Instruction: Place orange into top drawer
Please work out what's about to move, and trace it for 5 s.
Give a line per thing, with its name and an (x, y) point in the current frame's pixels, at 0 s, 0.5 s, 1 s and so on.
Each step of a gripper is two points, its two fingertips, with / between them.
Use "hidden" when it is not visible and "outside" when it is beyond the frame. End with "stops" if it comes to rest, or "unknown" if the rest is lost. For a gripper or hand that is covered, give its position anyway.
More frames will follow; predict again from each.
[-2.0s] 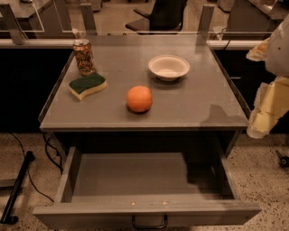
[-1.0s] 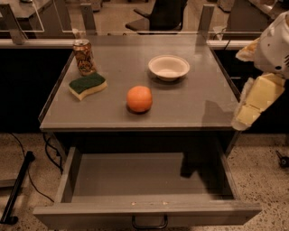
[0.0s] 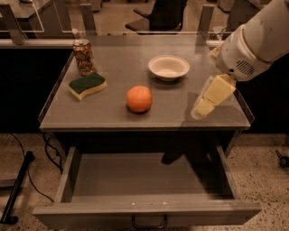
robot gripper: (196, 116)/(210, 55) (182, 116)/(199, 56) (170, 117)/(187, 60) (161, 118)/(178, 64) (154, 118)/(170, 65) (146, 119)/(161, 69) (140, 120)/(154, 72) (134, 121)/(147, 77) (131, 116)/(140, 84) (129, 113)/(135, 89) (129, 112)/(135, 89)

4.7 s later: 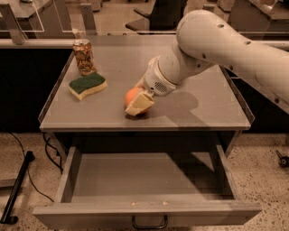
orange: (138, 100) (138, 100) (140, 102) (143, 105) (145, 108) (146, 112) (152, 133) (161, 153) (167, 166) stops
robot gripper: (129, 112)/(135, 89) (129, 112)/(135, 89) (131, 116)/(137, 89) (133, 121)/(140, 90) (135, 126)/(142, 92) (134, 131)/(142, 95) (140, 153)/(147, 116) (149, 173)/(156, 136) (156, 184)/(162, 148) (157, 185)/(163, 150) (158, 184)/(164, 152)

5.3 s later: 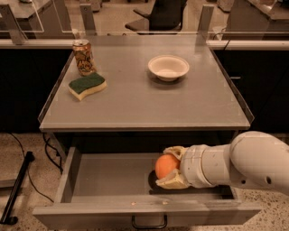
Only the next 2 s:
orange: (168, 167) (163, 164) (157, 166) (157, 169) (156, 170)
robot gripper: (158, 184)/(164, 153) (155, 179)/(160, 150) (149, 179)/(154, 153) (150, 183)/(155, 157) (149, 184)/(154, 157)

